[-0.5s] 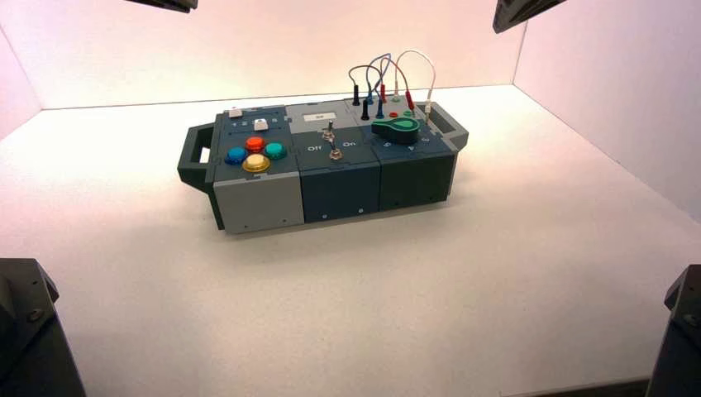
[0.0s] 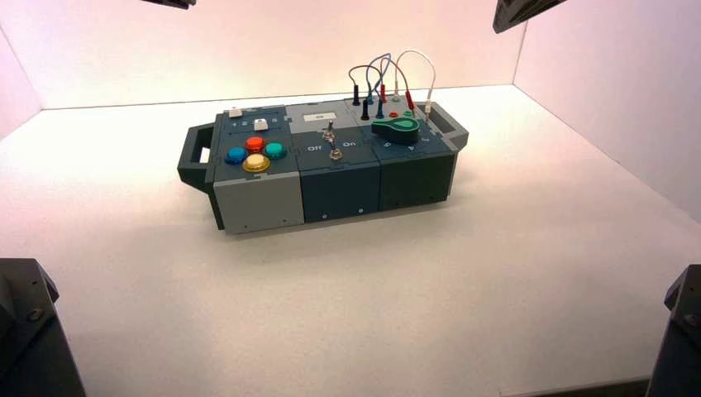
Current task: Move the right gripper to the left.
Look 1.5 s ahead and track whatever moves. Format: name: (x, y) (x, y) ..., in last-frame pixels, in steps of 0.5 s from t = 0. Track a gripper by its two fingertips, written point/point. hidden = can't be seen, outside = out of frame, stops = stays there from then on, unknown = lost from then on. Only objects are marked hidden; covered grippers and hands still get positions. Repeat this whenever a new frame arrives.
robot's right gripper: (505, 19)/(507, 19) (489, 15)/(489, 15) outside (306, 5)/(306, 5)

